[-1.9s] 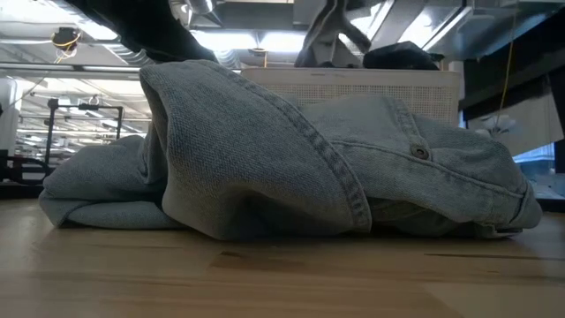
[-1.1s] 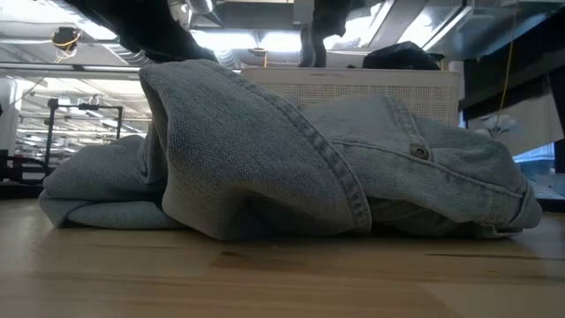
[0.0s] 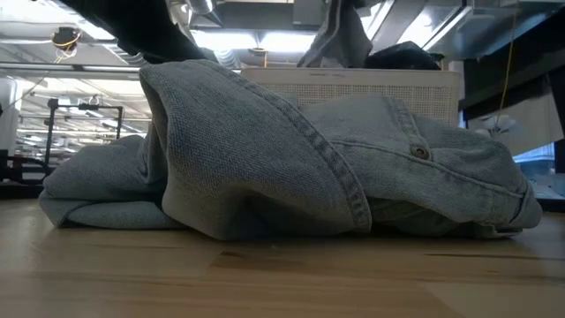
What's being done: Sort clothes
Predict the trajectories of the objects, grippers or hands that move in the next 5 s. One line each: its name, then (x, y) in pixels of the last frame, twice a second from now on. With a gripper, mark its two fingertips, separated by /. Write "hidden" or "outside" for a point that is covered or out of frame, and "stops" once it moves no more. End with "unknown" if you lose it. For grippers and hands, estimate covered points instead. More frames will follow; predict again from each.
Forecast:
light blue jeans: (287, 159) (287, 159) (287, 159) (287, 159) (287, 159) (287, 159) (287, 159) (287, 159) (287, 159) (270, 157) (262, 156)
grey garment: (335, 53) (351, 81) (351, 81) hidden hidden hidden hidden hidden hidden hidden hidden
left gripper: (214, 74)/(207, 78) (214, 74)/(207, 78) (214, 74)/(207, 78) (213, 74)/(206, 78) (210, 76)/(203, 80) (201, 84)/(194, 87) (192, 100)/(183, 103) (182, 117)/(173, 119) (184, 143)/(175, 146) (178, 163)/(169, 166) (183, 161)/(175, 164)
right gripper: outside (364, 34)/(372, 39) (387, 78)/(403, 79) (378, 110)/(389, 110) (363, 81)/(373, 81) (359, 47)/(371, 50) (408, 92)/(439, 102) (457, 137)/(507, 154) (468, 166)/(517, 196) (404, 117)/(441, 155) (369, 102)/(408, 139)

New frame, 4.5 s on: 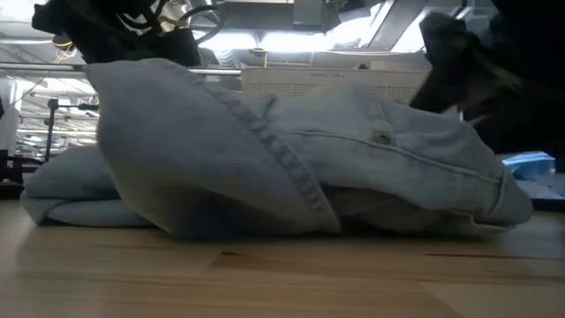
light blue jeans: (270, 157) (262, 156) (254, 155) (245, 153) (232, 148) (219, 144) (201, 157) (193, 157) (190, 156) (193, 122) (247, 102)
left gripper: (178, 163)/(169, 166) (183, 161)/(175, 164) (188, 159)/(180, 162) (192, 157)/(184, 159) (192, 154)/(184, 157) (192, 152)/(184, 155) (201, 133)/(192, 136) (206, 117)/(197, 120) (220, 90)/(213, 93) (211, 53)/(205, 57) (199, 42)/(195, 45)
right gripper: (404, 117)/(441, 155) (369, 102)/(408, 139) (333, 87)/(375, 123) (299, 75)/(340, 108) (271, 75)/(298, 98) (243, 75)/(256, 88) (226, 112)/(240, 124) (230, 117)/(245, 129) (238, 114)/(254, 125) (249, 31)/(263, 40) outside

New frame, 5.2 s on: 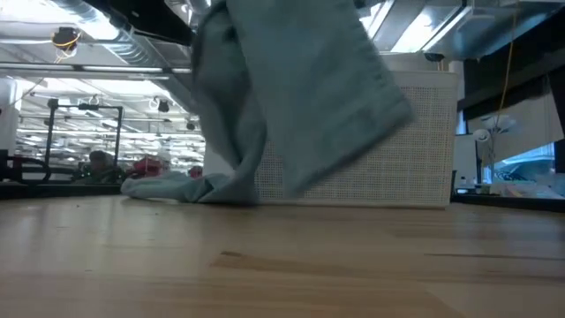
light blue jeans: (274, 97) (264, 91) (254, 85) (245, 93) (236, 105) (227, 117) (225, 119) (225, 119) (225, 119) (240, 94) (258, 62)
left gripper: (196, 40)/(192, 43) (196, 39)/(193, 43) (197, 38)/(193, 43) (196, 40)/(192, 45) (195, 43)/(191, 48) (194, 46)/(190, 51) (193, 49)/(189, 53) (192, 51)/(188, 55) stops

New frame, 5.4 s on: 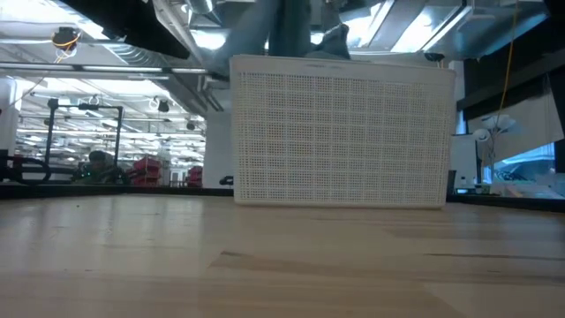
light blue jeans: (284, 42) (309, 59) (305, 81) hidden hidden hidden hidden hidden hidden hidden hidden
white perforated laundry basket: (342, 133) (342, 133) (342, 133) (359, 132) (362, 132) (362, 132) (361, 132) (346, 138) stops
left gripper: (190, 54)/(186, 57) (189, 55)/(186, 59) (187, 58)/(184, 61) (187, 59)/(184, 63) (187, 59)/(184, 63) (187, 58)/(184, 62) (187, 58)/(184, 62) (187, 58)/(184, 62) (189, 50)/(185, 55) (188, 39)/(184, 44) (179, 30)/(176, 36)
right gripper: outside outside (330, 102)/(341, 102) (350, 94)/(362, 94) (356, 48)/(366, 46) outside (350, 90)/(368, 101) (331, 87)/(343, 97) (350, 28)/(364, 35) (396, 3)/(403, 14) (451, 14)/(445, 38)

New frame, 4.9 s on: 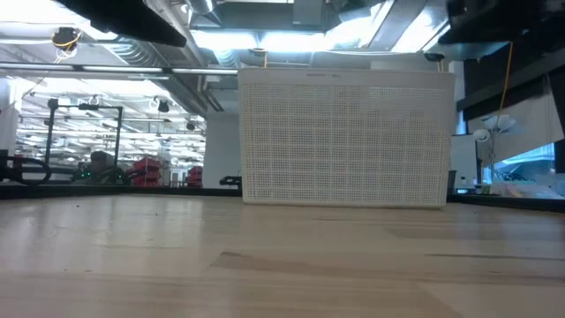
left gripper: (186, 41)/(183, 46) (162, 8)/(160, 14) (150, 2)/(148, 8) (148, 1)/(147, 5) (147, 0)/(146, 4) (147, 0)/(146, 4) (147, 1)/(146, 6) (139, 16)/(137, 21) (154, 60)/(153, 65) (149, 64)/(148, 69) (150, 69)/(148, 74)
right gripper: (447, 11)/(439, 42) (461, 26)/(458, 35) (463, 48)/(461, 54) (440, 76)/(438, 81) (444, 63)/(443, 68) (456, 65)/(455, 71) (453, 71)/(452, 76) stops

